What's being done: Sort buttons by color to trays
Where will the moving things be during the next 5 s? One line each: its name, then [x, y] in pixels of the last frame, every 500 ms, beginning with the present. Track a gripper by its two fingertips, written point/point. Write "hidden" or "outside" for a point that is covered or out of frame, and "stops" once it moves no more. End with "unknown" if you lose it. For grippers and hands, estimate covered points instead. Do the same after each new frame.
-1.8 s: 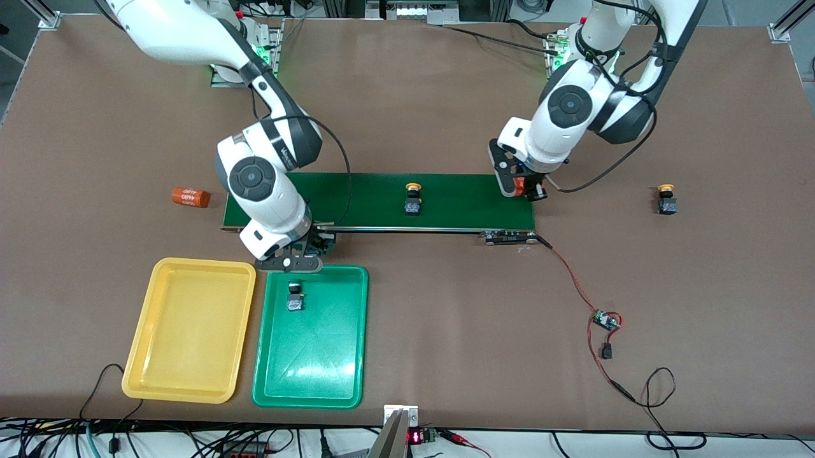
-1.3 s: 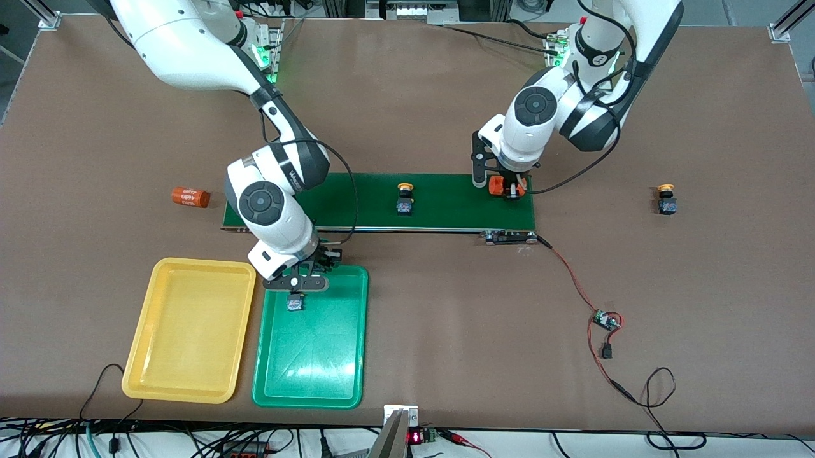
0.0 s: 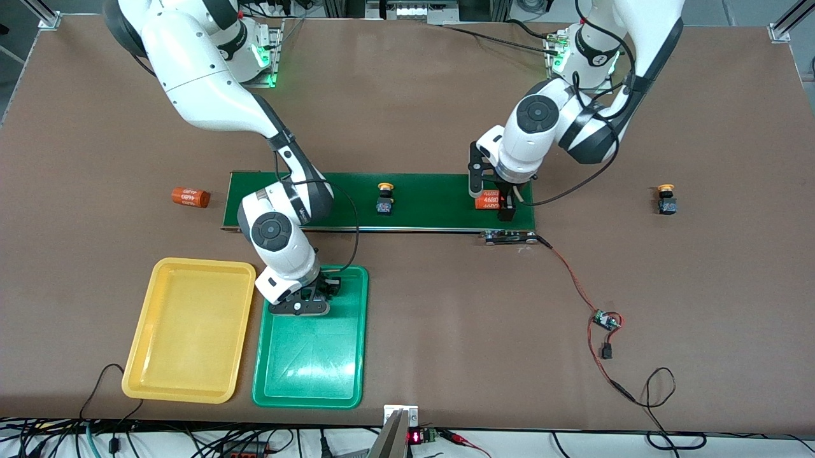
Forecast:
yellow push button: [385, 198] [377, 198] [369, 198] [361, 198] [353, 198] [345, 198] [338, 198] [331, 198] [324, 199] [316, 200] [308, 199]
orange cylinder: [492, 198] [484, 198] [477, 198] [468, 198] [461, 198] [453, 198] [445, 198] [437, 198] [429, 198] [421, 198] [414, 198]
robot's left gripper: [499, 185]/[500, 216] [546, 204]/[558, 237] [628, 217]/[655, 244] [657, 215]/[691, 226] [658, 208]/[689, 214] [653, 202]/[672, 205] [652, 204]/[666, 208] [605, 208]/[619, 213] [552, 202]/[567, 207] [515, 190]/[530, 193] [504, 195]/[519, 198]
robot's right gripper: [311, 296]/[328, 296] [302, 296]/[336, 295] [294, 293]/[331, 293] [276, 273]/[315, 274] [272, 238]/[312, 238] [281, 212]/[321, 215] [296, 209]/[334, 213] [295, 208]/[331, 214] [302, 208]/[336, 213] [306, 208]/[334, 212] [294, 205]/[326, 208]

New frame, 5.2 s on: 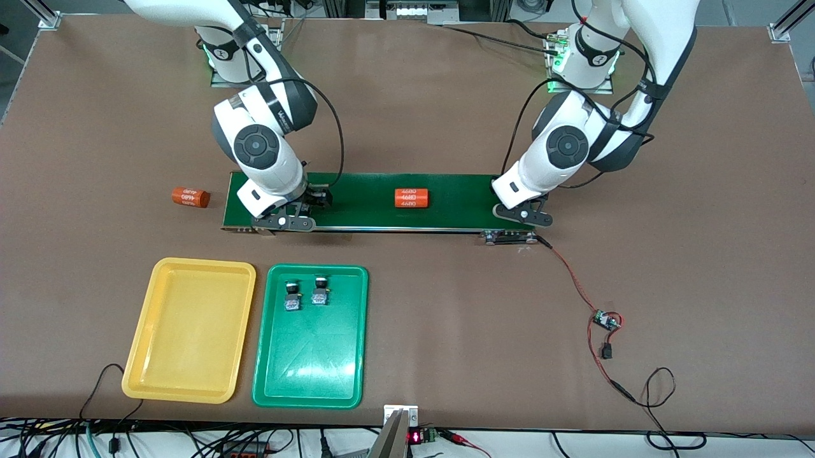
yellow push button: [306, 198] [298, 198] [290, 200] [283, 200] [264, 208] [240, 220] [214, 238] [183, 269] [172, 292] [179, 302] [178, 304]
yellow push button: hidden hidden [490, 200] [483, 199] [475, 198] [468, 198] [461, 198] [453, 198] [445, 198] [438, 198] [430, 198]
orange cylinder: [411, 197] [402, 197] [394, 197] [386, 197] [379, 197] [371, 197] [364, 197] [356, 197] [348, 197] [340, 197] [333, 197]
robot's left gripper: [499, 196]/[513, 200] [490, 199]/[508, 203] [485, 205]/[520, 214] [571, 222]/[612, 222] [659, 217]/[708, 214] [709, 205]/[763, 201] [705, 202]/[759, 200] [714, 202]/[767, 199] [706, 194]/[758, 192] [699, 193]/[752, 191] [701, 188]/[754, 188]
robot's right gripper: [286, 203]/[320, 206] [283, 198]/[316, 201] [273, 200]/[305, 201] [264, 203]/[291, 204] [265, 203]/[280, 203] [238, 218]/[255, 219] [204, 248]/[221, 249] [173, 279]/[191, 280] [163, 304]/[181, 304] [171, 307]/[187, 307] [167, 309]/[191, 308]

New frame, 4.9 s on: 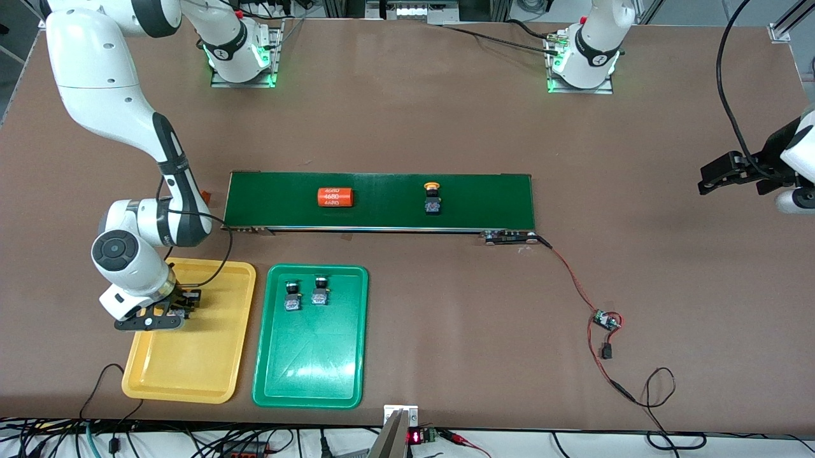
yellow push button: [432, 198] [424, 198] [416, 198] [408, 197] [400, 197] [392, 197] [384, 197] [377, 197] [368, 197] [361, 197] [354, 197]
orange cylinder: [335, 197] [327, 197] [319, 196] [311, 196] [303, 196] [296, 196] [287, 196] [279, 196] [271, 196] [263, 196] [255, 196]
robot's left gripper: [701, 190]/[755, 190] [699, 166]/[751, 165] [722, 168]/[777, 166] [731, 198]/[786, 196] [741, 181]/[800, 179] [724, 185]/[778, 183] [716, 183]/[769, 179] [712, 171]/[764, 168] stops
robot's right gripper: [168, 308]/[190, 308] [159, 308]/[197, 307] [181, 283]/[220, 283] [214, 251]/[253, 253] [251, 213]/[291, 217] [288, 194]/[328, 198] [313, 195]/[352, 196] [326, 194]/[362, 196] [328, 193]/[364, 195] [336, 191]/[371, 193] [336, 190]/[370, 192]

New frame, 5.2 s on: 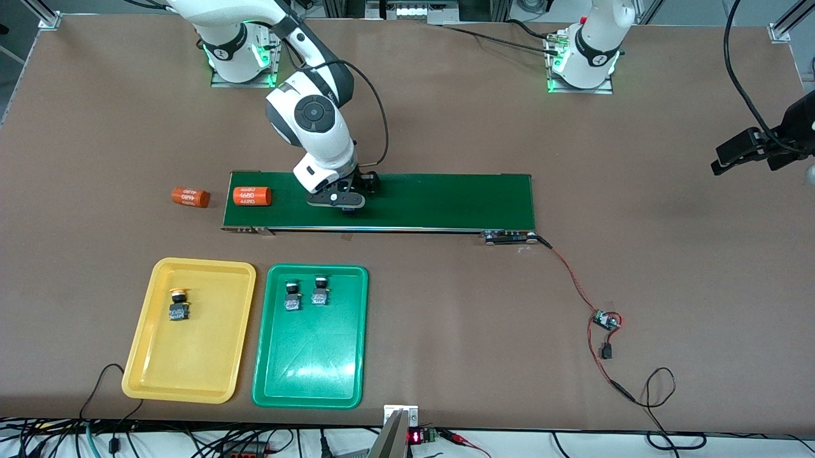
yellow push button: [350, 197] [343, 197] [323, 206] [290, 224] [256, 242] [235, 265] [217, 290] [216, 296] stops
robot's right gripper: [335, 192]/[368, 194] [329, 206]/[355, 208] [332, 211]/[347, 212] [302, 223]/[319, 225] [245, 254]/[263, 254] [216, 282]/[234, 282] [202, 300]/[219, 300] [201, 307]/[218, 307] [204, 308]/[221, 308] [196, 308]/[230, 308] [182, 288]/[221, 291]

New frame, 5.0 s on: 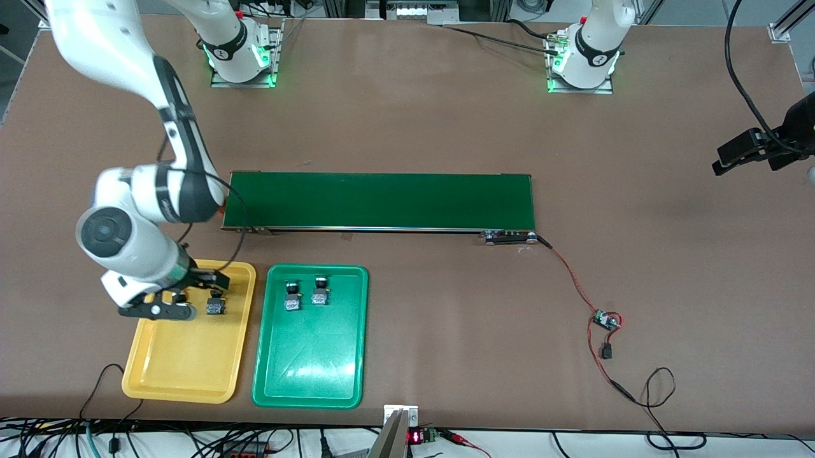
robot's right gripper: [179, 285]/[219, 288] [129, 235]/[175, 239] [77, 170]/[127, 175] [94, 150]/[142, 154] [89, 147]/[138, 152] stops

